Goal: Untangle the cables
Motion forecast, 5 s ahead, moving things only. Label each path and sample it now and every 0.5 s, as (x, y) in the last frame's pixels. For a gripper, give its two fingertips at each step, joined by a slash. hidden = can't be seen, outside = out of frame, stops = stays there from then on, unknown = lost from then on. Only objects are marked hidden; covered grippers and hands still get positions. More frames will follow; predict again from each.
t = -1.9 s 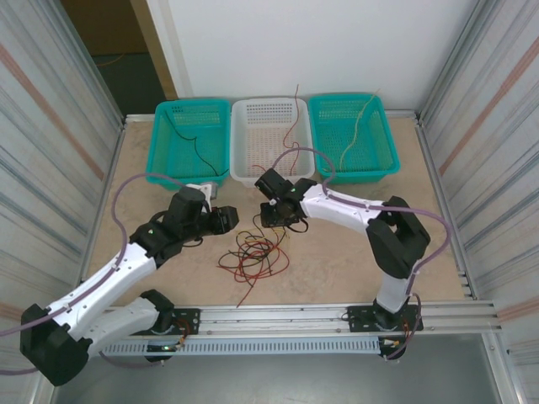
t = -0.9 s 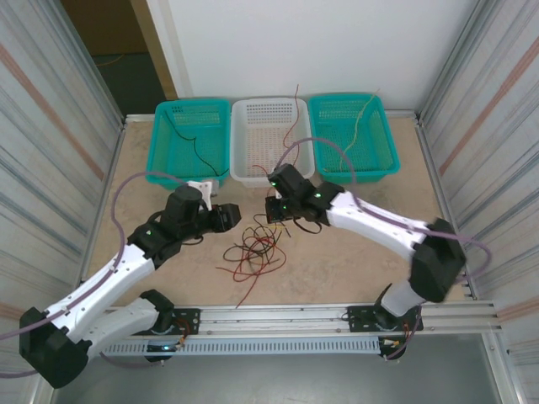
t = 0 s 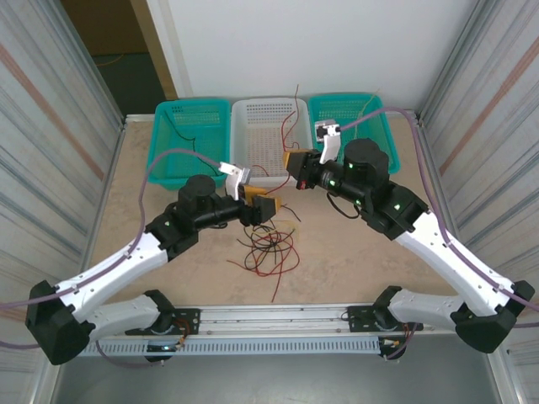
red cable: (282, 165) (286, 167) (292, 173) (268, 167) (266, 165) (267, 165) (270, 158) (259, 114) (282, 136) (289, 144) (289, 144)
robot's left gripper: (266, 193)/(280, 201) (273, 194)/(275, 195) (298, 208)/(299, 209) (270, 181)/(271, 181) (269, 168)/(269, 168) (270, 168)/(271, 168) (273, 160)/(274, 159) (269, 128)/(270, 128) (268, 115)/(282, 115) (247, 137)/(263, 138) (204, 211)/(218, 211)
robot's right gripper: (286, 154)/(286, 154) (289, 150)/(289, 150) (297, 139)/(298, 139) (287, 159)/(304, 159) (254, 204)/(272, 195) (252, 200)/(270, 190) (260, 189)/(267, 186) (264, 193)/(277, 190) (324, 192)/(339, 194) (310, 193)/(325, 195) (279, 183)/(293, 184)

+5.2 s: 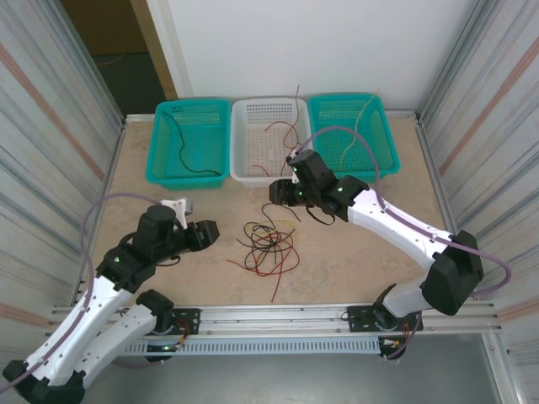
black cable: (269, 227) (269, 227) (269, 227) (269, 228) (266, 222) (262, 210) (258, 199) (255, 188) stops
yellow cable: (276, 231) (276, 231) (276, 231) (276, 232) (273, 235) (270, 234) (266, 230) stops
robot's left gripper: (208, 230)/(220, 228) (223, 232)/(235, 229) (224, 241)/(236, 238) (212, 239)/(224, 235) (205, 222)/(217, 218) (224, 208)/(235, 207) (228, 207)/(240, 207) (239, 212)/(248, 210) (244, 214)/(250, 211) (248, 214)/(252, 212) (252, 219)/(255, 217)
robot's right gripper: (273, 192)/(289, 191) (283, 220)/(301, 220) (269, 225)/(284, 224) (267, 219)/(275, 217) (270, 208)/(270, 208) (257, 178)/(258, 178) (251, 168)/(251, 167) stops

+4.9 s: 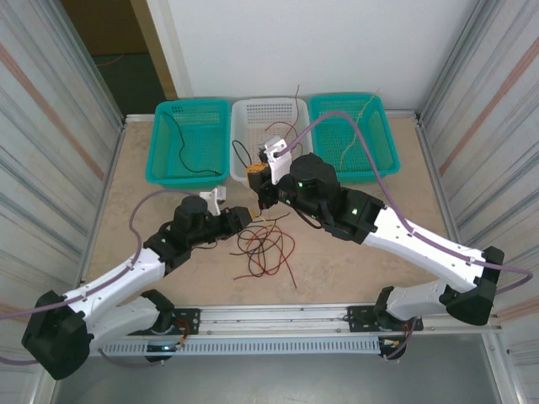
black cable: (254, 186) (269, 178) (267, 175) (264, 173) (262, 175) (273, 162) (276, 164) (270, 169) (267, 170) stops
yellow cable: (264, 227) (264, 227) (266, 229) (269, 230) (273, 225) (265, 223) (273, 227) (265, 229) (266, 224) (256, 217) (250, 224)
robot's left gripper: (250, 218)/(255, 216) (249, 216)/(250, 215) (242, 226)/(253, 222) (247, 200)/(260, 202) (258, 207)/(268, 209) (254, 215)/(264, 215) (252, 218)/(261, 218) (251, 197)/(264, 199) (252, 208)/(267, 210) (245, 210)/(249, 209) (242, 212)/(243, 212)
robot's right gripper: (248, 170)/(249, 170) (276, 152)/(276, 152) (313, 140)/(314, 140) (264, 155)/(265, 154) (257, 157)/(258, 156) (279, 139)/(279, 139) (277, 143)/(278, 142) (271, 145)/(272, 145) (268, 147)/(269, 146) (270, 146)/(271, 145) (282, 140)/(283, 140)

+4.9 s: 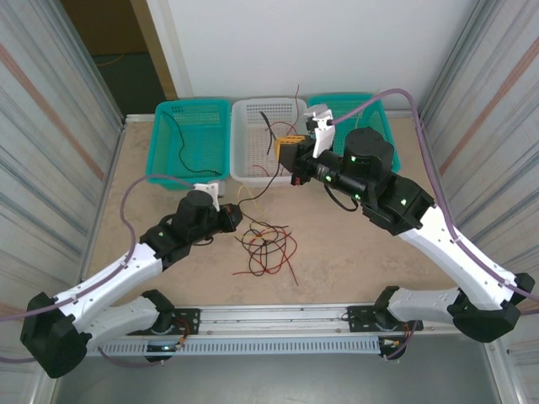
black cable: (265, 172) (268, 173) (266, 174) (260, 172) (259, 168) (260, 175) (207, 157) (195, 124) (196, 140) stops
yellow cable: (250, 218) (250, 247) (250, 260) stops
robot's left gripper: (242, 211)/(242, 211) (225, 211)/(241, 207) (238, 199)/(252, 200) (245, 198)/(254, 200) (247, 201)/(255, 202) (245, 201)/(246, 201) (188, 121)/(189, 121) (168, 110)/(169, 110) (180, 134)/(196, 124) (190, 190)/(208, 187) (205, 210)/(220, 208)
robot's right gripper: (277, 142)/(278, 142) (287, 140)/(288, 139) (269, 148)/(270, 148) (268, 141)/(268, 141) (268, 136)/(269, 136) (270, 135)/(278, 134) (289, 147)/(304, 147) (271, 168)/(284, 167) (263, 190)/(277, 188) (252, 244)/(263, 240) (260, 241)/(273, 237)

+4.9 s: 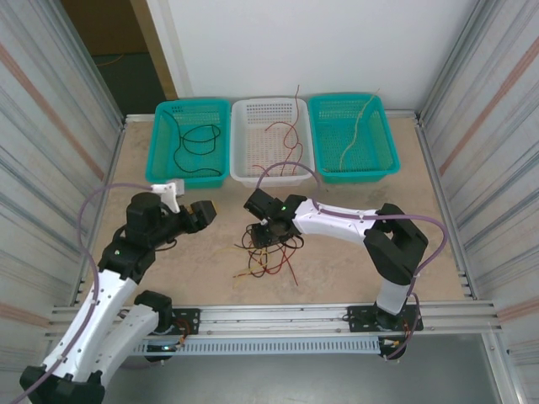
yellow cable: (250, 260) (250, 260) (252, 234) (262, 205) (282, 182) (309, 158) (337, 134) (341, 137) stops
red cable: (273, 253) (273, 253) (273, 253) (273, 253) (273, 253) (273, 253) (273, 253) (273, 253) (273, 253) (271, 253) (267, 236)
robot's left gripper: (202, 208)/(216, 206) (220, 226)/(235, 224) (243, 219)/(256, 221) (256, 211)/(270, 217) (253, 200)/(270, 207) (239, 210)/(260, 214) (233, 233)/(254, 233) (237, 237)/(249, 233) (233, 244)/(246, 240) (227, 243)/(240, 238) (235, 239)/(247, 234)
robot's right gripper: (259, 241)/(270, 237) (263, 242)/(264, 242) (257, 194)/(258, 194) (274, 167)/(275, 167) (308, 147)/(308, 147) (358, 83)/(359, 83) (364, 96)/(381, 101) (300, 185)/(317, 185) (277, 243)/(289, 241) (284, 248)/(288, 247) (281, 227)/(281, 227)

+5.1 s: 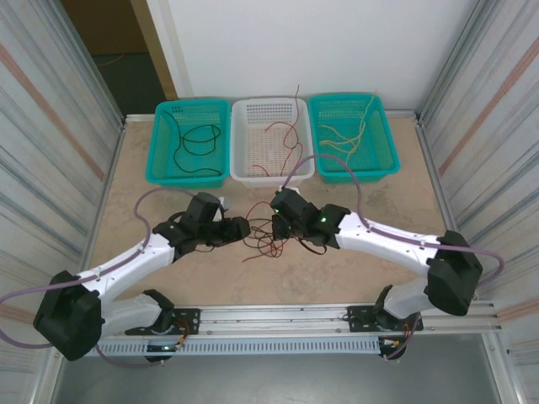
red cable: (266, 232) (265, 225) (264, 224) (264, 224) (265, 225) (265, 227) (264, 228) (264, 219) (255, 193) (262, 171) (266, 163)
black cable: (264, 237) (262, 229) (261, 229) (261, 229) (260, 229) (260, 229) (260, 229) (259, 228) (253, 218) (249, 213) (249, 213)
robot's left gripper: (237, 234)/(250, 230) (240, 200)/(255, 201) (239, 204)/(250, 202) (245, 202)/(255, 199) (247, 199)/(255, 197) (248, 204)/(259, 202) (250, 204)/(258, 204) (259, 203)/(260, 203) (247, 162)/(248, 162) (250, 140)/(250, 140) (254, 136)/(255, 136)
robot's right gripper: (278, 222)/(279, 222) (278, 215)/(278, 215) (275, 214)/(276, 213) (273, 214)/(274, 213) (274, 212)/(275, 212) (273, 213)/(274, 213) (274, 215)/(274, 215) (276, 217)/(282, 215) (282, 223)/(296, 222) (285, 217)/(300, 217) (274, 199)/(295, 190)

